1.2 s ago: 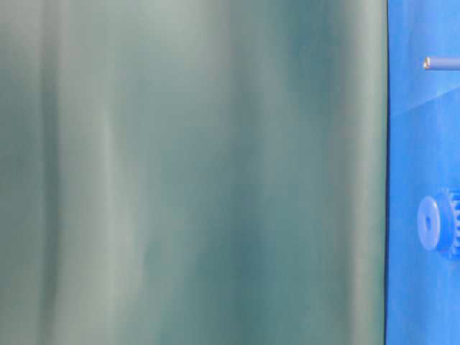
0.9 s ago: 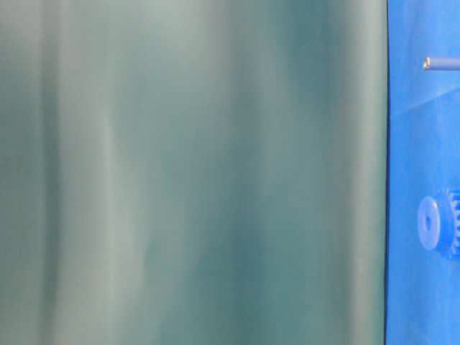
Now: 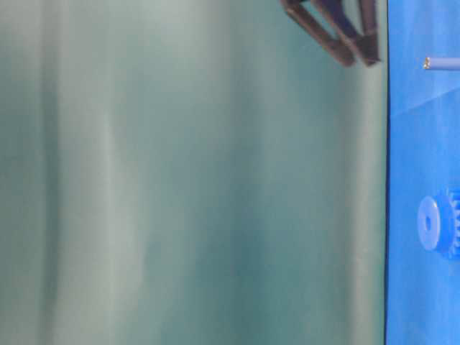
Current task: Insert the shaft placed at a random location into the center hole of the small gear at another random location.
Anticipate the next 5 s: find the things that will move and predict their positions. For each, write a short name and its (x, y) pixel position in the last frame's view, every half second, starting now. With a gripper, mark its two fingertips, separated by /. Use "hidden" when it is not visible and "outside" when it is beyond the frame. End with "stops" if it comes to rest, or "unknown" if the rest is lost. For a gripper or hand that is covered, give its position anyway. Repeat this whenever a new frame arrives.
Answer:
gray-blue metal shaft: (451, 64) (451, 64) (451, 64) (451, 64) (406, 74) (392, 130) (382, 198) (390, 226) (415, 225) (440, 224) (442, 224)
black robot gripper: (372, 63)/(349, 63) (444, 76)/(413, 71) (434, 72)/(425, 70) (433, 73)/(424, 72) (385, 85)/(378, 83) (371, 140)/(366, 138) (362, 208)/(357, 205) (370, 237)/(364, 234) (394, 236)/(388, 234) (419, 235)/(413, 232) (421, 235)/(415, 232)

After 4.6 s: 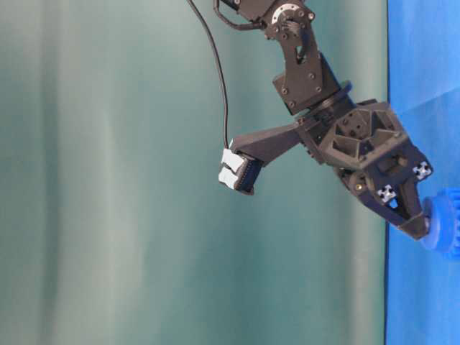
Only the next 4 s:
black robot gripper: (421, 235)/(415, 232) (422, 235)/(415, 232) (424, 237)/(407, 229) (390, 228)/(377, 222) (356, 218)/(347, 214) (324, 203)/(319, 200) (313, 124)/(306, 122) (306, 84)/(299, 82) (305, 83)/(298, 81)

